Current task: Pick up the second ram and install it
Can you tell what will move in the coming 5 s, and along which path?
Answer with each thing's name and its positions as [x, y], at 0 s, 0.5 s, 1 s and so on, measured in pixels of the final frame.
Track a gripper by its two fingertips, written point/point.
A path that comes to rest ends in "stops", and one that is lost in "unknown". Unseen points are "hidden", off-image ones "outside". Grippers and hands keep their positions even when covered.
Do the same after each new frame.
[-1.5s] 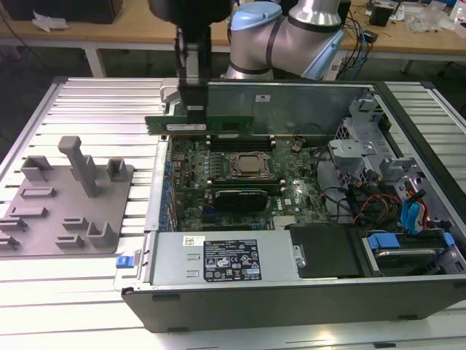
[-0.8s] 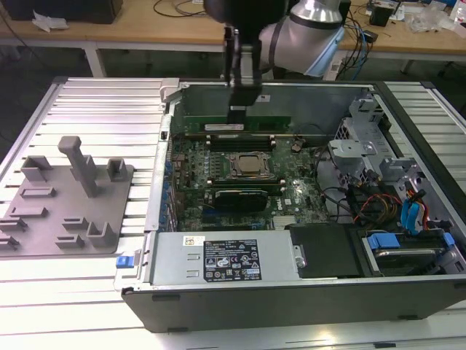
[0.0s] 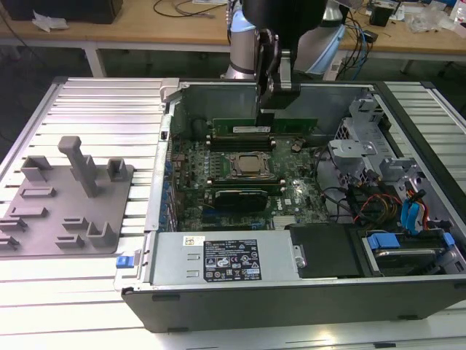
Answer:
green RAM stick: [264, 128] [264, 132] [264, 136] [263, 140] [263, 144] stops
gripper: [260, 134]/[260, 134] [259, 142]/[259, 142] [256, 138]/[256, 138] [257, 141]/[257, 141] [260, 149]/[260, 149] [259, 149]/[259, 149] [257, 144]/[257, 144] [257, 144]/[257, 144] [257, 144]/[257, 144] [257, 144]/[257, 144] [256, 137]/[256, 137]

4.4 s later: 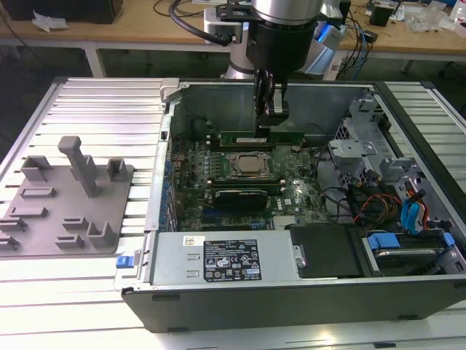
green RAM stick: [261, 139] [260, 142] [259, 144] [258, 147] [257, 150] [255, 154] [253, 158] [250, 163] [249, 165] [249, 168] [248, 170]
gripper: [257, 144]/[257, 144] [256, 138]/[256, 138] [254, 141]/[254, 141] [253, 150]/[253, 150] [251, 158]/[251, 158] [250, 163]/[250, 163] [249, 167]/[249, 167] [244, 169]/[244, 169] [243, 174]/[243, 174] [243, 177]/[243, 177] [242, 179]/[242, 179]

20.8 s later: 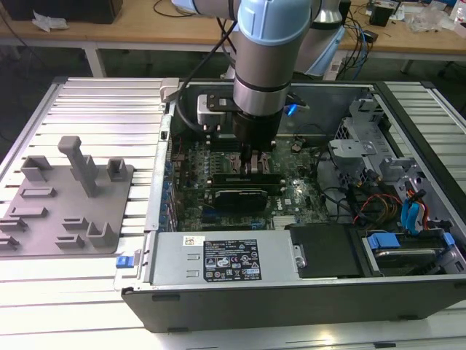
gripper: [242, 187]/[242, 187] [242, 188]/[242, 188] [242, 188]/[242, 188] [241, 188]/[241, 188] [241, 189]/[241, 189] [242, 180]/[242, 183] [244, 168]/[244, 171] [244, 164]/[245, 167] stops

